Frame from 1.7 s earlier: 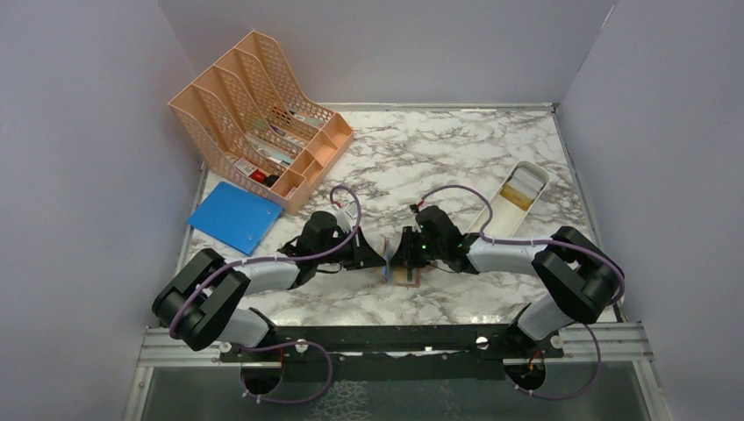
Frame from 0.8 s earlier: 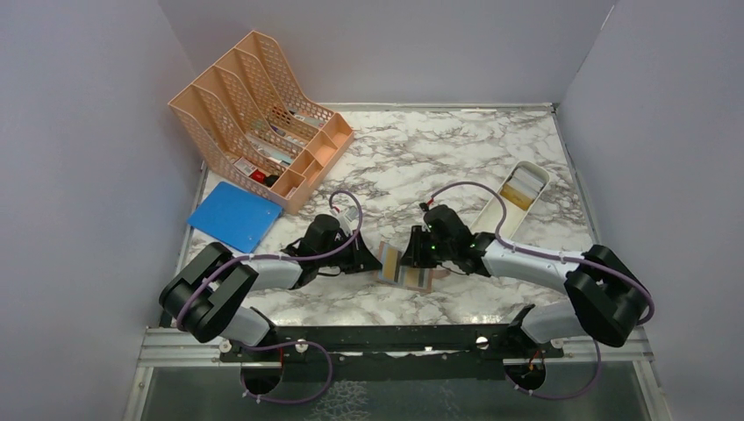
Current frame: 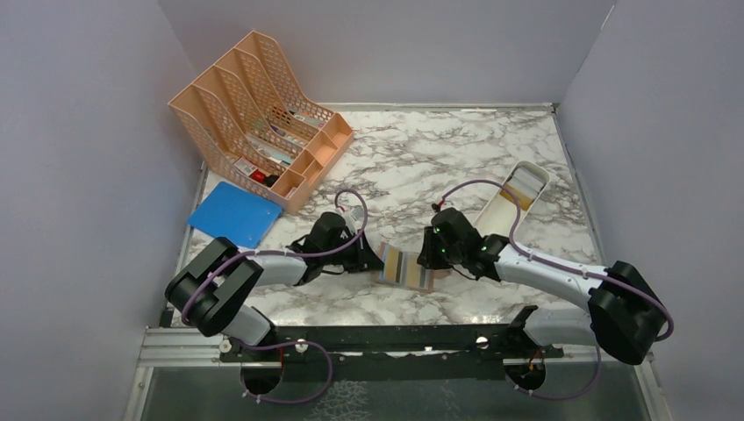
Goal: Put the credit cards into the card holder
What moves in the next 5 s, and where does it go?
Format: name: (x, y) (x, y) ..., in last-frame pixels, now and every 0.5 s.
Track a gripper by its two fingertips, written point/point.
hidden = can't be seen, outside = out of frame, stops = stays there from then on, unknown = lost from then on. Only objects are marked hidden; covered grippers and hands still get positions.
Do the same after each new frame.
robot's left gripper: (385, 266)/(385, 266) (378, 260)/(378, 260) (384, 261)/(384, 261) (378, 266)/(378, 266) (370, 265)/(372, 265) stops
robot's right gripper: (419, 260)/(424, 260) (404, 266)/(408, 266) (402, 264)/(408, 264) (407, 224)/(424, 220) (461, 183)/(482, 177) (505, 184)/(523, 176) (510, 192)/(526, 184) (514, 193)/(529, 185) (517, 192)/(527, 187) (520, 188)/(527, 185) (520, 186)/(522, 185)

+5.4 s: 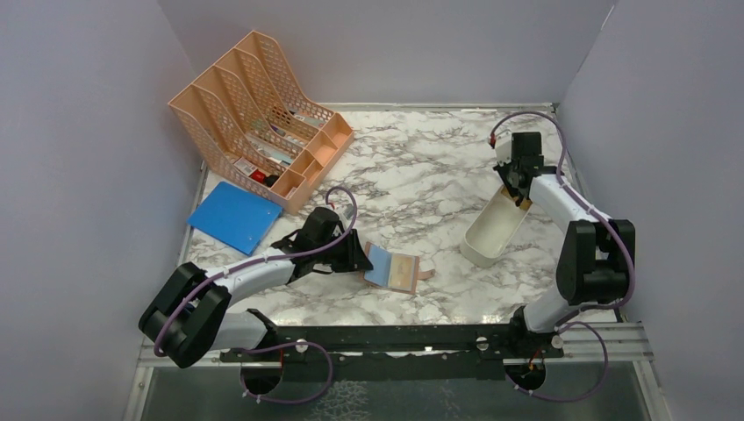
gold credit card: (516, 198) (511, 184) (500, 165) (448, 203) (411, 245) (406, 252) (403, 259) (402, 262) (400, 264) (395, 264) (390, 265)
robot's right gripper: (518, 186)/(518, 186) (521, 179)/(521, 179) (507, 159)/(507, 159) (456, 192)/(456, 192) (417, 239)/(417, 239) (412, 245)/(412, 245) (411, 253)/(411, 253) (412, 259)/(412, 259) (408, 260)/(408, 260) (403, 261)/(403, 261) (394, 263)/(396, 264)

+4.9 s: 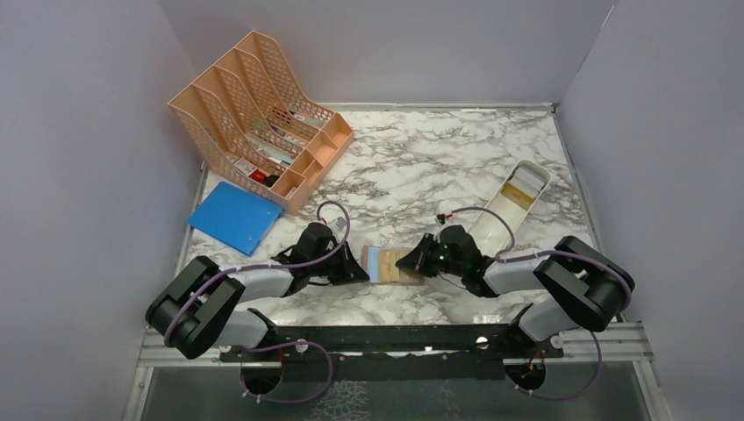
robot's left gripper: (369, 277)/(369, 277) (368, 278)/(371, 276) (370, 278)/(373, 277) (370, 279)/(376, 277) (370, 277)/(378, 274) (371, 272)/(376, 270) (376, 263)/(381, 262) (380, 258)/(382, 258) (382, 258)/(382, 258) (388, 258)/(388, 258) (391, 259)/(391, 259)

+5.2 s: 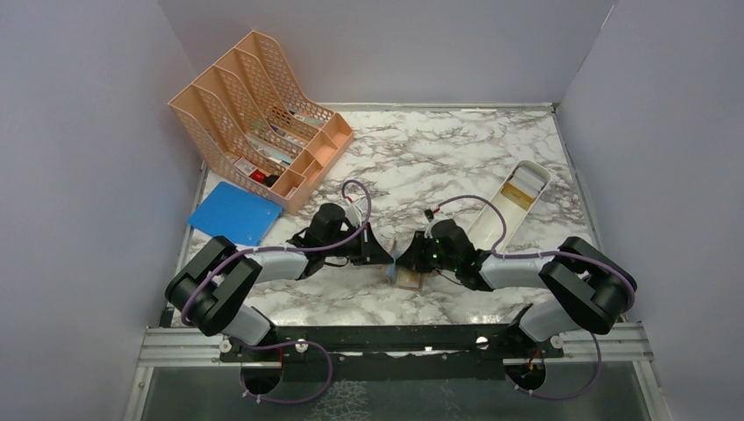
robot's left gripper: (393, 260)/(393, 260) (396, 260)/(396, 260) (396, 261)/(396, 261) (392, 264)/(392, 264) (383, 254)/(383, 254) (392, 256)/(392, 256) (393, 258)/(393, 258) (379, 257)/(380, 257) (372, 258)/(378, 257) (372, 269)/(377, 269) (374, 268)/(379, 268)
robot's right gripper: (397, 261)/(398, 261) (397, 261)/(398, 261) (401, 262)/(406, 262) (413, 257)/(420, 257) (420, 265)/(426, 265) (416, 270)/(421, 270) (416, 269)/(424, 269) (417, 235)/(433, 231) (444, 197)/(465, 190) (503, 179)/(524, 172) (510, 190)/(528, 180)

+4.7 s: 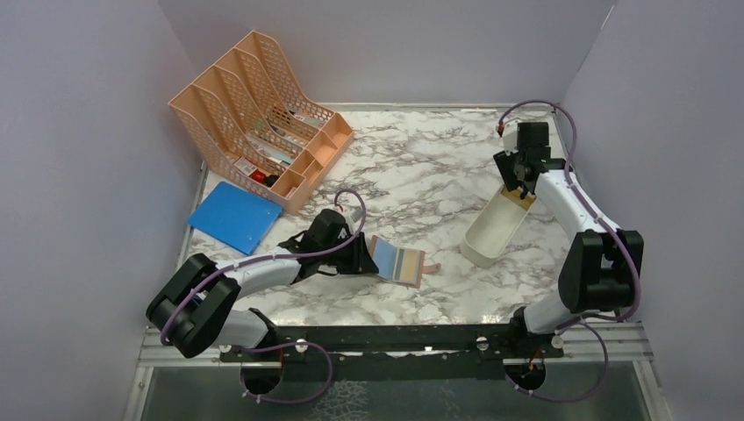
gold credit card: (517, 197) (517, 197) (517, 197) (517, 197) (517, 197) (517, 197) (519, 196) (500, 190) (476, 183) (443, 203) (412, 243)
robot's right gripper: (512, 181)/(532, 173) (512, 192)/(529, 182) (519, 193)/(534, 183) (521, 193)/(532, 186) (523, 192)/(531, 186) (527, 188)/(530, 186) (524, 190)/(525, 190) (527, 178)/(527, 178) (498, 159)/(498, 159) (447, 204)/(447, 204) (417, 242)/(417, 242)

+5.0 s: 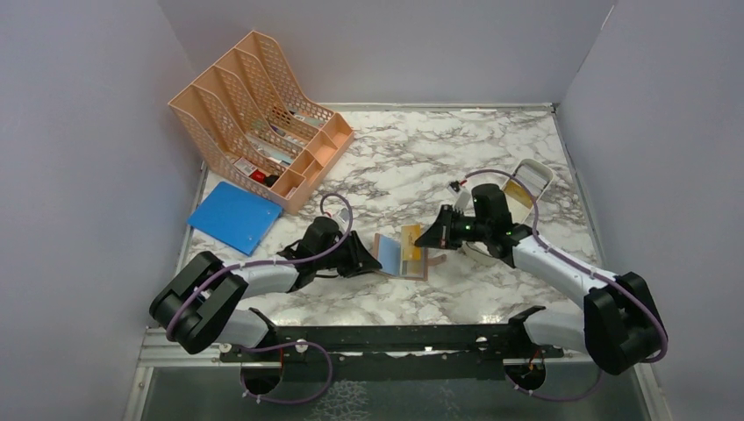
gold credit card: (412, 243) (409, 251) (408, 252) (404, 256) (403, 258) (402, 258) (400, 259) (399, 259) (397, 259) (392, 259) (389, 259)
robot's right gripper: (416, 243)/(416, 243) (414, 251)/(414, 251) (412, 253)/(412, 253) (408, 256)/(408, 256) (407, 258)/(407, 258) (406, 258)/(406, 258) (406, 261)/(406, 261) (401, 258)/(404, 259) (404, 257)/(410, 259) (393, 260)/(398, 261) (391, 259)/(395, 260)

